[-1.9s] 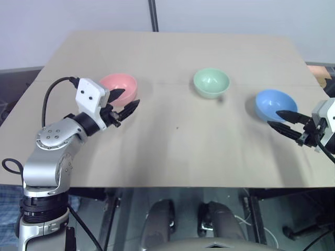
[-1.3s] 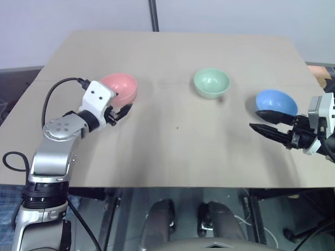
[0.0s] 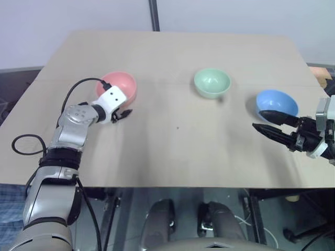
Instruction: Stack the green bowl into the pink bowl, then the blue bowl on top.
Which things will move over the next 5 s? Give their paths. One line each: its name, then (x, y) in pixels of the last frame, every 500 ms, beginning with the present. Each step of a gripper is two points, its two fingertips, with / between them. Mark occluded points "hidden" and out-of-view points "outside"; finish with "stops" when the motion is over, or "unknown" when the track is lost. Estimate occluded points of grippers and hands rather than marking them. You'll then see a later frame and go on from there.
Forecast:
pink bowl: (116, 89) (115, 88) (141, 85) (175, 115) (178, 120) (181, 125) (182, 125) (182, 126) (180, 126) stops
green bowl: (211, 83) (211, 83) (211, 83) (211, 83) (211, 83) (211, 83) (211, 83) (211, 83) (208, 83) (204, 85) (194, 97)
left gripper: (118, 98)/(132, 110) (123, 96)/(131, 103) (148, 97)/(153, 102) (170, 131)/(171, 137) (178, 126)/(175, 140) (186, 122)/(179, 143) (152, 100)/(157, 122) (124, 87)/(137, 107) (119, 89)/(132, 110) (123, 88)/(135, 109) (127, 88)/(138, 109)
right gripper: (259, 112)/(252, 124) (260, 112)/(253, 124) (260, 111)/(254, 123) (261, 110)/(254, 122) (260, 112)/(254, 124) (260, 114)/(253, 125) (254, 113)/(248, 124) (235, 98)/(229, 108) (209, 79)/(205, 92) (203, 88)/(200, 102) (191, 100)/(191, 114)

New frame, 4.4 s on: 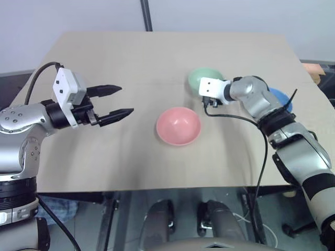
green bowl: (206, 83) (196, 94) (185, 106) (180, 117) (180, 122) (177, 123) stops
blue bowl: (272, 105) (272, 105) (272, 105) (272, 105) (272, 105) (271, 104) (271, 104) (271, 104) (272, 104) (272, 99) (226, 99)
left gripper: (122, 88)/(134, 109) (126, 88)/(137, 109) (130, 88)/(140, 109) (133, 88)/(143, 109) (137, 88)/(146, 110) (141, 89)/(150, 110) (142, 89)/(150, 111) (142, 90)/(150, 111) stops
right gripper: (205, 85)/(202, 99) (194, 97)/(193, 111) (182, 109)/(184, 123) (184, 111)/(187, 127) (222, 99)/(220, 115) (264, 97)/(256, 110) (271, 97)/(263, 111) (269, 94)/(259, 108) (268, 102)/(259, 115) (264, 106)/(258, 114) (226, 114)/(222, 121)

